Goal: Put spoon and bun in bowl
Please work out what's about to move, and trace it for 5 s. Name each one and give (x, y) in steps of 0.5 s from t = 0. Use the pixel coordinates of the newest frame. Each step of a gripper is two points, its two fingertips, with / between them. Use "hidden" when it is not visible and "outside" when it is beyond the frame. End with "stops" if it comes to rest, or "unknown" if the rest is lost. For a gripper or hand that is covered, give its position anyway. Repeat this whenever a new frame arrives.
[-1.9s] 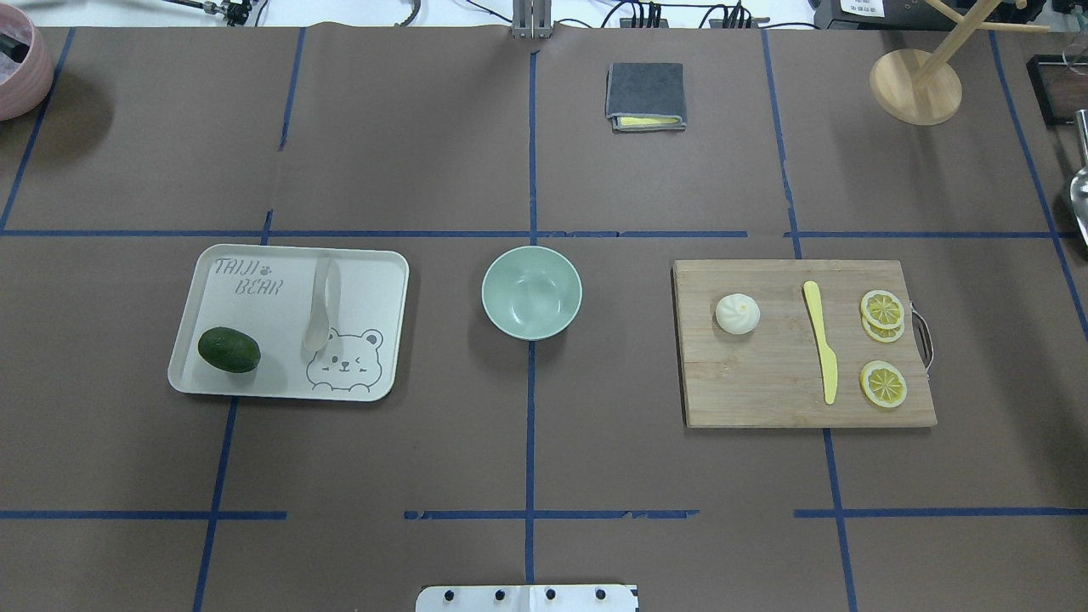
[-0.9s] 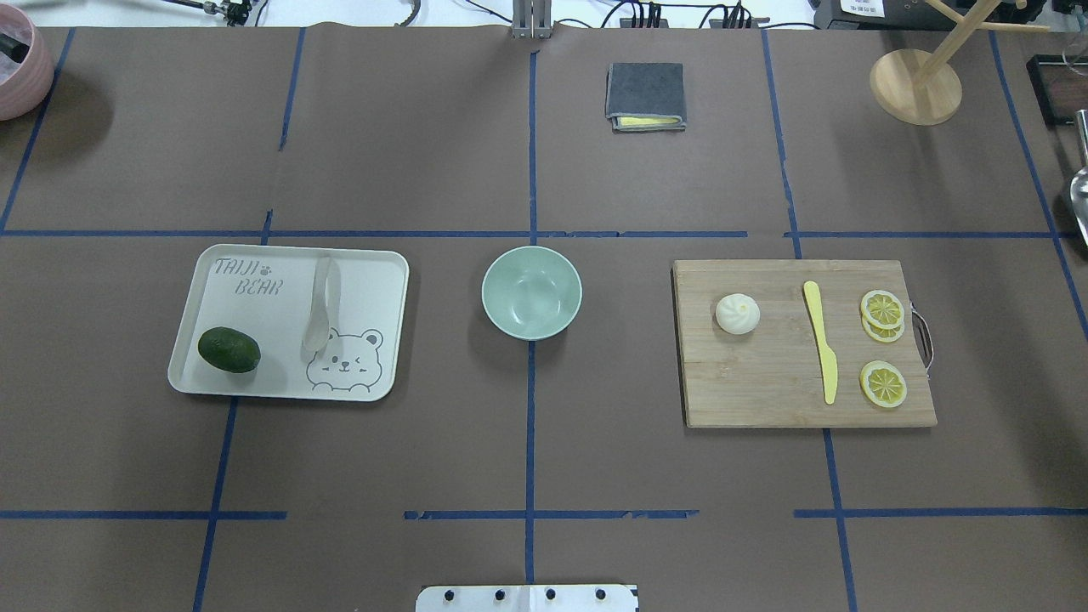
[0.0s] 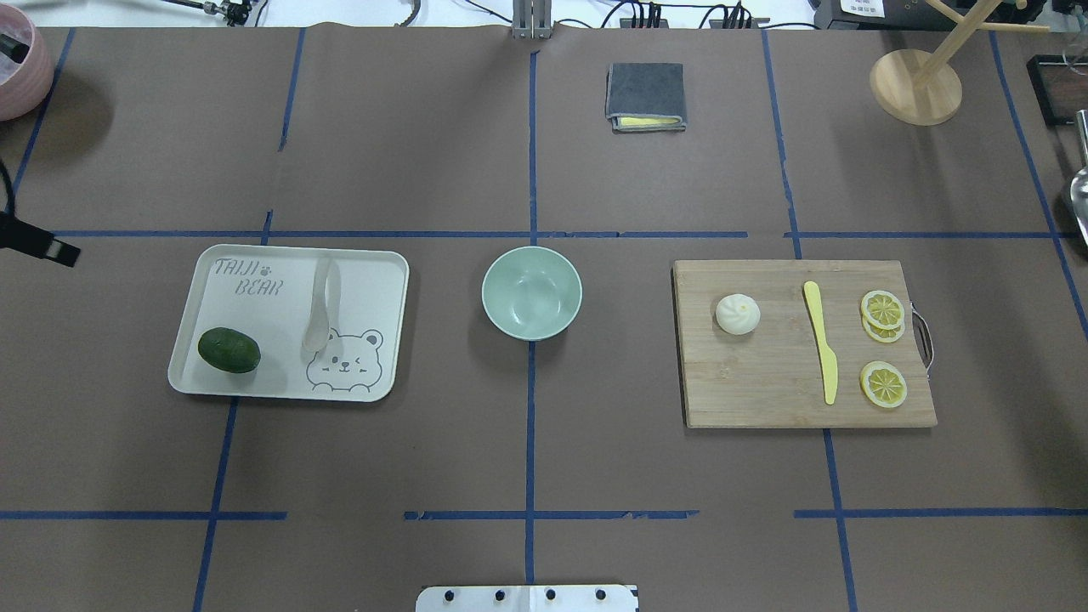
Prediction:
white soup spoon: (321, 308) (321, 308) (321, 308) (321, 308) (321, 308) (323, 300) (389, 277) (514, 264) (535, 274) stops
robot's left gripper: (22, 239)/(75, 257) (213, 275)/(272, 282) (267, 278)/(322, 283) (289, 284)/(340, 290) (306, 288)/(337, 292) (321, 286)/(331, 288) (388, 258)/(399, 259) (513, 245)/(524, 245) (539, 252)/(550, 253) (511, 263)/(542, 266) (466, 242)/(524, 248)
robot's right gripper: outside outside outside outside outside outside outside outside (993, 277)/(1051, 282) (870, 299)/(934, 305) (755, 314)/(819, 322)

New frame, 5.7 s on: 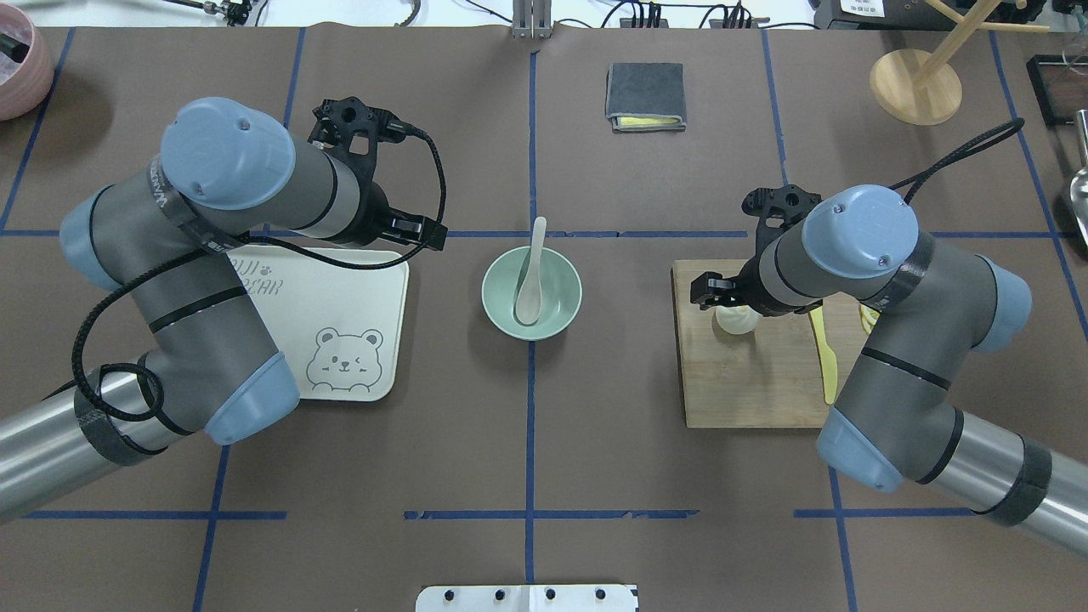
white bun: (736, 313) (735, 313) (709, 305) (655, 303) (598, 306) (541, 309) (527, 309) stops
robot's left gripper: (375, 227)/(435, 240) (373, 225)/(433, 239) (362, 212)/(422, 227) (285, 195)/(344, 217) (236, 182)/(298, 209) (233, 184)/(294, 211) (187, 185)/(247, 218) (65, 156)/(123, 198) outside outside outside
robot's right gripper: (707, 302)/(765, 307) (718, 305)/(757, 309) (720, 304)/(728, 305) (619, 276)/(625, 278) (541, 274)/(546, 277) (527, 283)/(549, 293) (555, 273)/(615, 299) (729, 253)/(792, 273) (964, 244)/(1031, 249) outside outside

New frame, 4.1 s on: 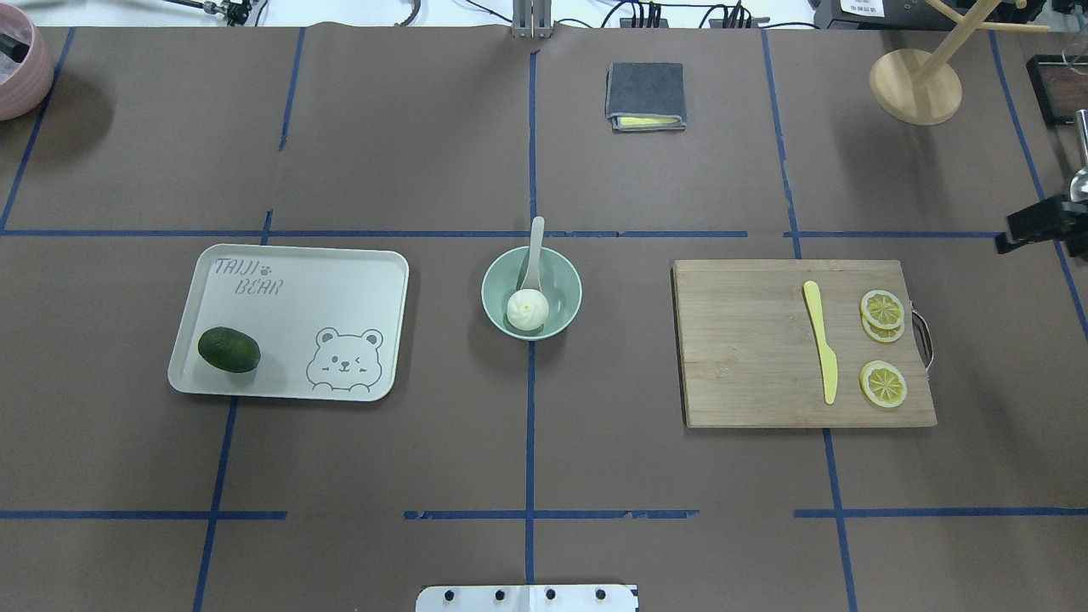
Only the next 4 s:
robot's right gripper: (997, 245)/(1064, 248) outside outside outside outside outside outside stops

